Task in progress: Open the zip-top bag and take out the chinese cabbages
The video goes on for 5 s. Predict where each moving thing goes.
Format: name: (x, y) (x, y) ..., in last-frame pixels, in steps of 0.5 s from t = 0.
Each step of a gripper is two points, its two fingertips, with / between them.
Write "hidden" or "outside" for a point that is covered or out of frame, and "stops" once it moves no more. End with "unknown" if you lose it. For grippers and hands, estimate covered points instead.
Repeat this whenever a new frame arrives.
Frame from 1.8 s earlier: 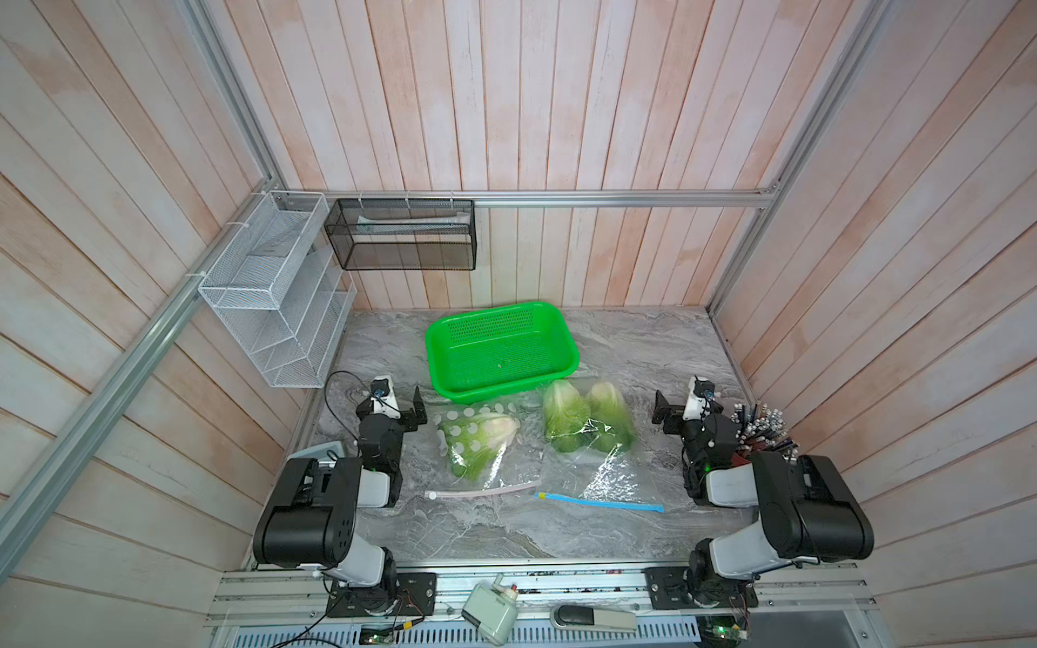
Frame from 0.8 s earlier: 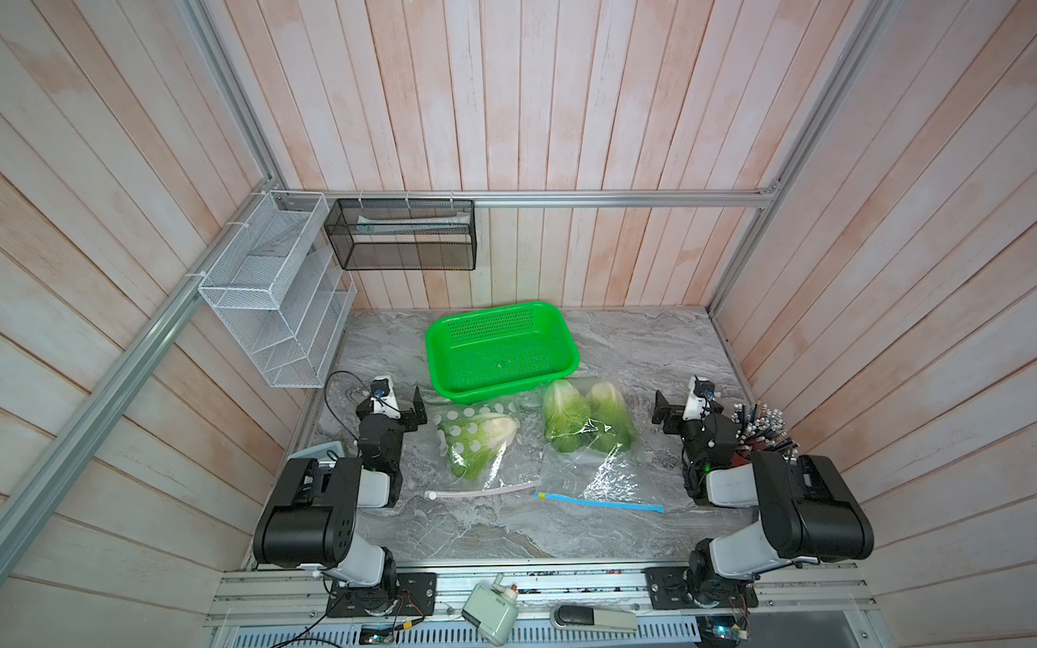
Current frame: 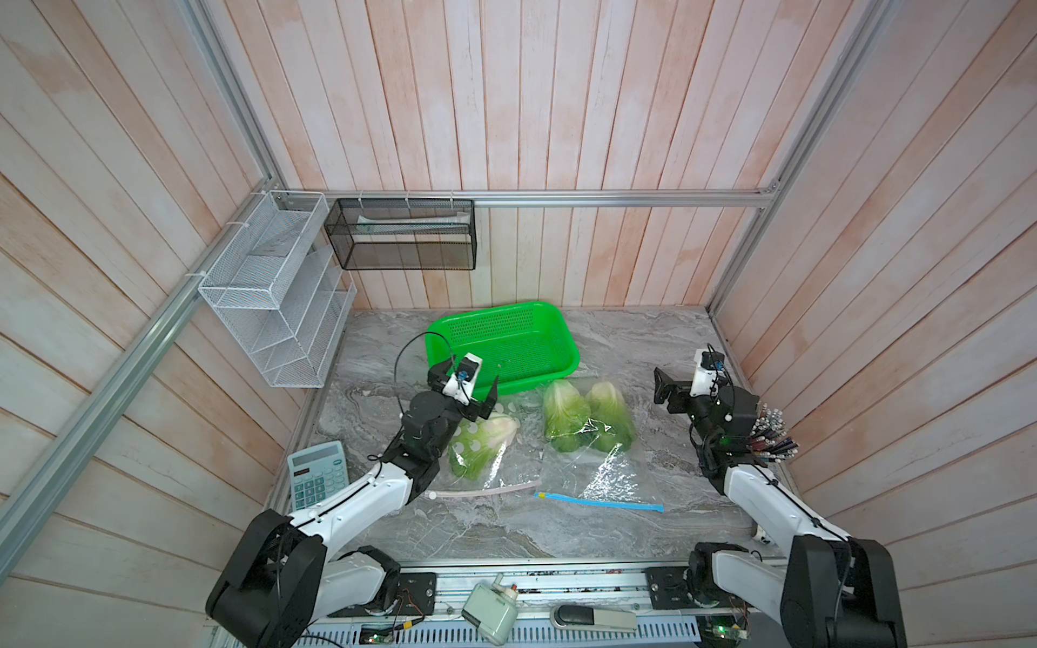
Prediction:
clear zip-top bag with blue zipper: (596, 444) (596, 444) (596, 444) (596, 444) (598, 443) (602, 433) (601, 422) (595, 415) (589, 408) stops
robot's left gripper: (459, 358)/(498, 379) (550, 428)/(567, 469) (562, 464)/(570, 503) (557, 479)/(563, 507) (560, 484)/(563, 493) (571, 460)/(572, 462) (576, 406)/(578, 408) (574, 391)/(575, 393) (574, 393)/(575, 395) (572, 387)/(575, 395) (543, 365)/(562, 392)
robot's right gripper: (656, 370)/(696, 369) (652, 376)/(693, 374) (654, 380)/(695, 380) (656, 378)/(697, 378) (658, 373)/(700, 372) (632, 377)/(668, 366) (602, 384)/(621, 365) (584, 398)/(596, 377) (585, 398)/(592, 386) (587, 391)/(587, 390) (597, 381)/(597, 380)

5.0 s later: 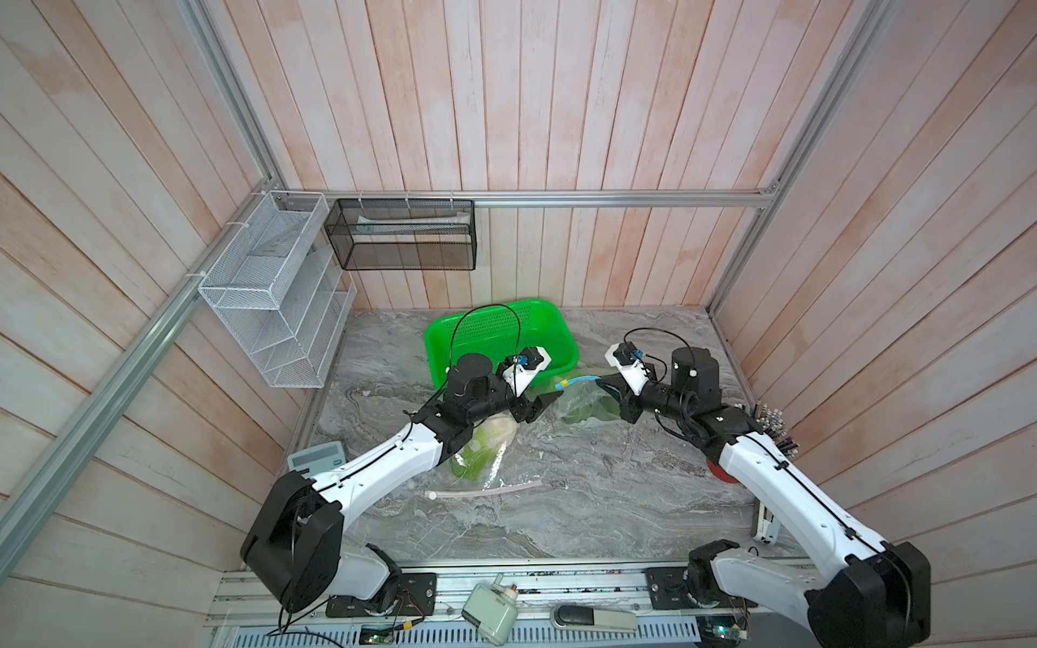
robot's left gripper: (543, 365)/(562, 392) (555, 369)/(566, 386) (559, 378)/(563, 384) (562, 383)/(563, 383) (563, 389)/(564, 389) (563, 392)/(563, 392) (562, 392)/(563, 392) (555, 382)/(555, 383) (531, 372)/(531, 372) (510, 356)/(510, 357) (539, 377)/(549, 392)
robot's right gripper: (597, 381)/(597, 380) (597, 372)/(597, 372) (597, 370)/(597, 370) (592, 383)/(602, 370) (573, 390)/(581, 378) (564, 391)/(568, 384) (565, 390)/(566, 388) (584, 385)/(585, 382) (614, 387)/(616, 385) (635, 395)/(637, 393) (633, 386)/(635, 384)

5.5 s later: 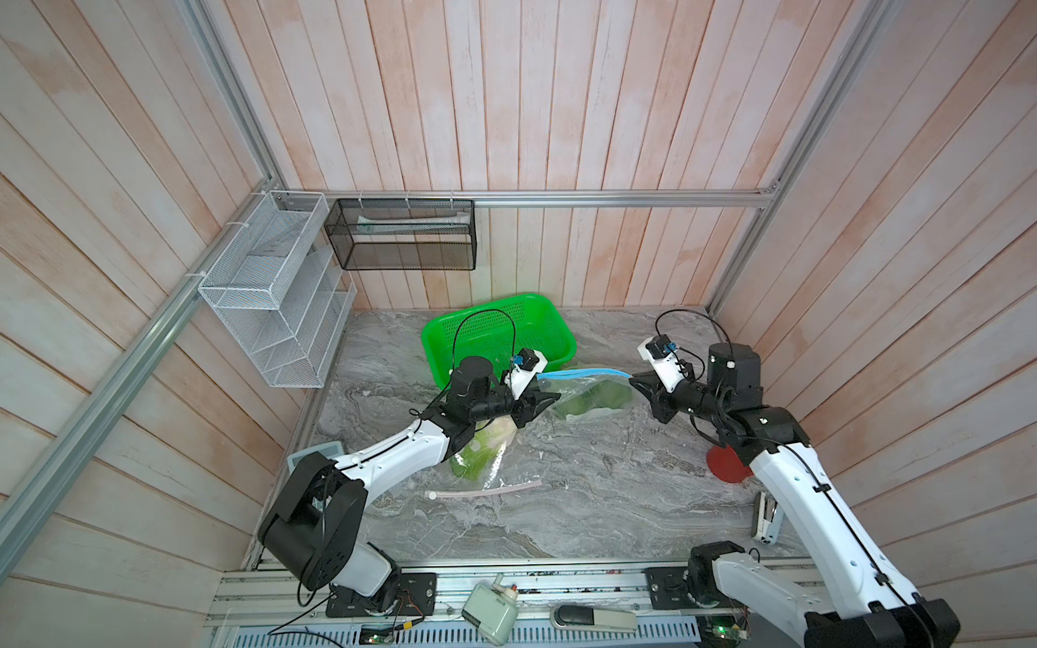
robot's left gripper: (552, 384)/(560, 396) (552, 373)/(553, 374) (548, 371)/(548, 371) (541, 366)/(541, 367) (541, 369)/(541, 369) (529, 379)/(546, 395) (520, 335)/(551, 368) (543, 331)/(559, 366) (556, 352)/(562, 375) (569, 375)/(569, 377) (584, 388)/(584, 389)
robot's right gripper: (631, 380)/(633, 378) (635, 383)/(637, 381) (645, 386)/(647, 384) (656, 387)/(658, 385) (656, 386)/(659, 384) (645, 374)/(647, 372) (643, 372)/(645, 370) (641, 374)/(643, 372) (641, 375)/(643, 373) (640, 379)/(642, 377) (643, 384)/(655, 377)

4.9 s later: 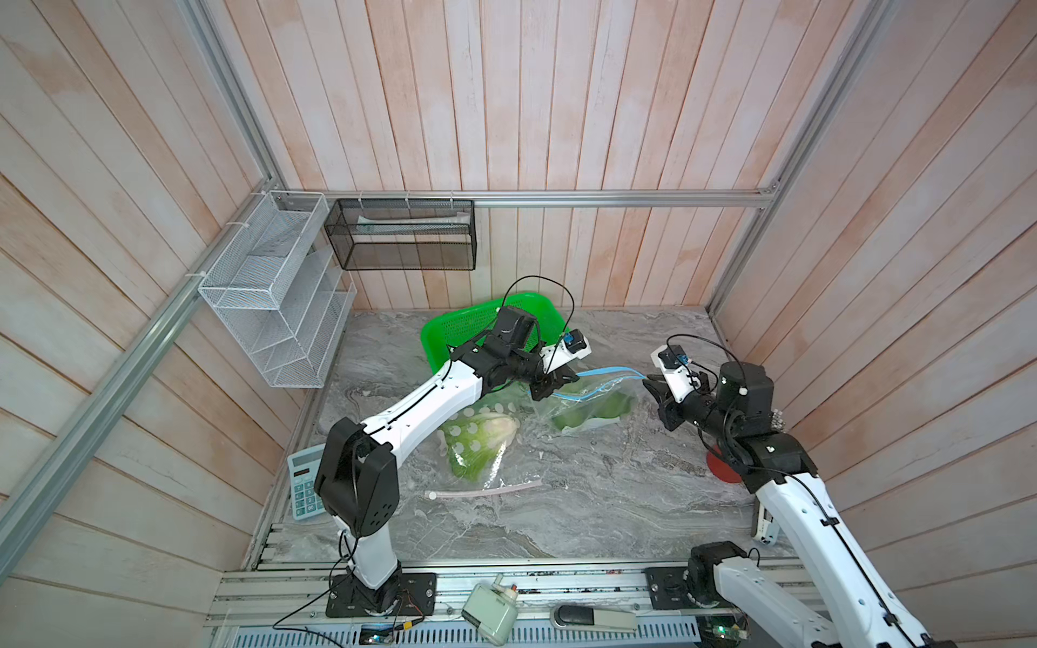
clear zip-top bag with blue zipper: (593, 399) (604, 407) (616, 407) (612, 411) (613, 417) (613, 418) (612, 415) (610, 413) (606, 411) (599, 410) (595, 408)
chinese cabbage: (572, 407) (582, 414) (591, 416) (590, 419) (587, 420) (585, 420) (583, 420) (581, 420) (578, 420) stops
robot's left gripper: (578, 380)/(578, 380) (612, 403)/(613, 404) (614, 390)/(615, 391) (624, 402)/(624, 403) (627, 419)/(628, 420) (632, 413)/(633, 413) (635, 412)/(636, 412) stops
robot's right gripper: (644, 382)/(649, 378) (652, 383)/(669, 383) (646, 401)/(661, 407) (639, 418)/(652, 425) (646, 450)/(646, 451) (650, 432)/(661, 441) (644, 422)/(650, 426) (634, 411)/(642, 418) (627, 401)/(633, 407) (621, 398)/(627, 404) (617, 396)/(623, 403)

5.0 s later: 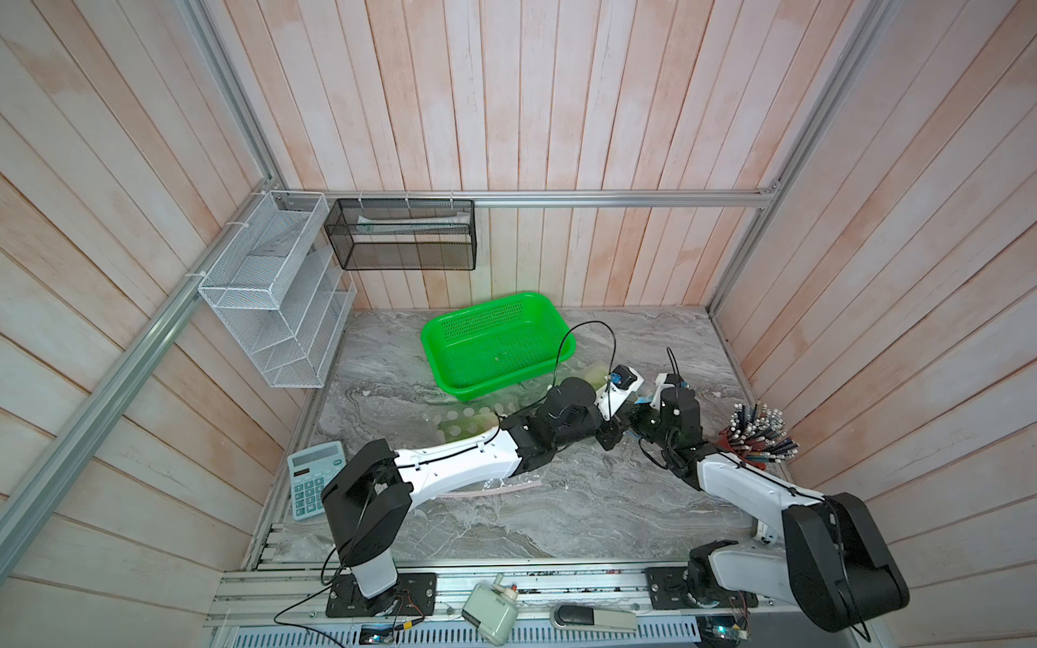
chinese cabbage: (593, 389) (588, 390) (585, 392) stops
robot's left gripper: (638, 407)/(638, 407) (631, 405)/(632, 405) (622, 406)/(625, 409) (562, 357)/(593, 375) (538, 377)/(567, 387) (529, 386)/(554, 391) (527, 400)/(547, 401) (541, 396)/(551, 397) (542, 395)/(542, 395) (530, 390)/(552, 390) (544, 394)/(561, 395)
robot's right gripper: (617, 396)/(623, 403) (609, 390)/(614, 395) (605, 390)/(605, 391) (617, 398)/(618, 398) (616, 411)/(616, 411) (596, 409)/(597, 410) (589, 409)/(590, 409) (585, 408)/(586, 408) (589, 402)/(589, 402) stops

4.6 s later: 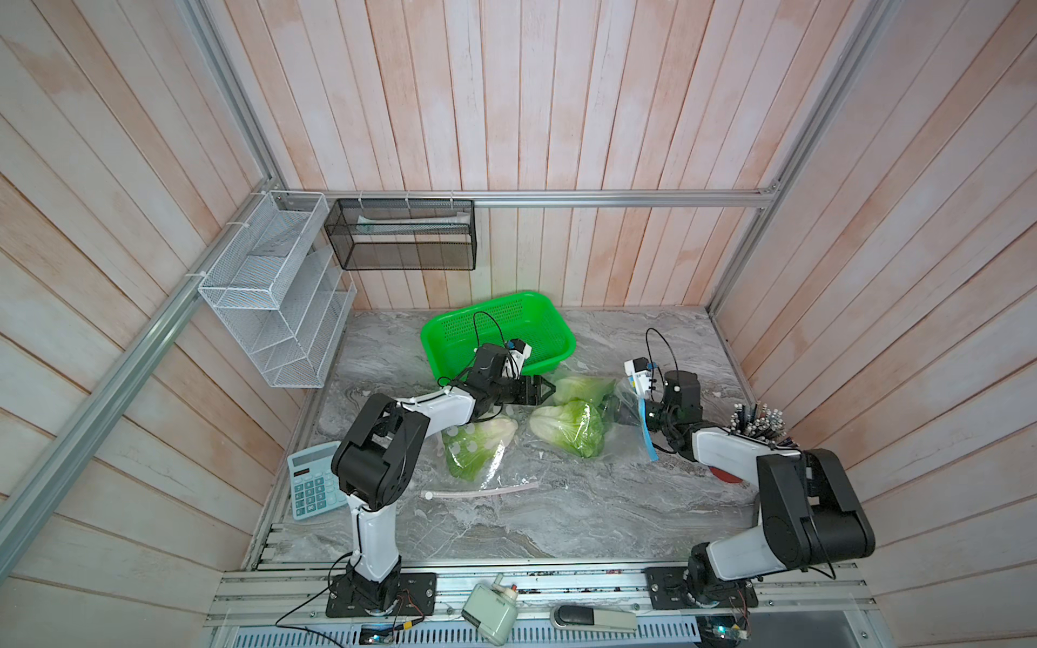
clear zip-top bag with blue zipper: (590, 415) (588, 416) (587, 416) (586, 417) (584, 417) (580, 414) (579, 411) (582, 405) (577, 394) (572, 386) (569, 381)
chinese cabbage: (580, 392) (577, 392) (576, 392) (583, 395) (591, 398) (598, 393) (607, 391) (613, 396) (607, 384) (629, 357) (656, 332)
chinese cabbage: (569, 428) (568, 429) (567, 429) (567, 429) (565, 427) (560, 425) (556, 421) (552, 417) (550, 412) (552, 405) (556, 400)
robot's left gripper: (533, 388)/(555, 389) (547, 397)/(561, 397) (551, 399)/(551, 399) (541, 390)/(541, 390) (531, 392)/(531, 392) (525, 392)/(525, 392) (521, 393)/(521, 393) (515, 388)/(516, 389) (514, 389)/(514, 389) (512, 395)/(513, 395) (508, 398)/(509, 398)
robot's right gripper: (597, 401)/(597, 401) (596, 403)/(596, 403) (593, 403)/(593, 404) (601, 403)/(601, 403) (608, 404)/(609, 404) (612, 396)/(612, 396) (613, 393)/(613, 393) (640, 391)/(641, 392) (641, 375)/(642, 375) (600, 359)/(600, 359) (661, 329)/(662, 329)

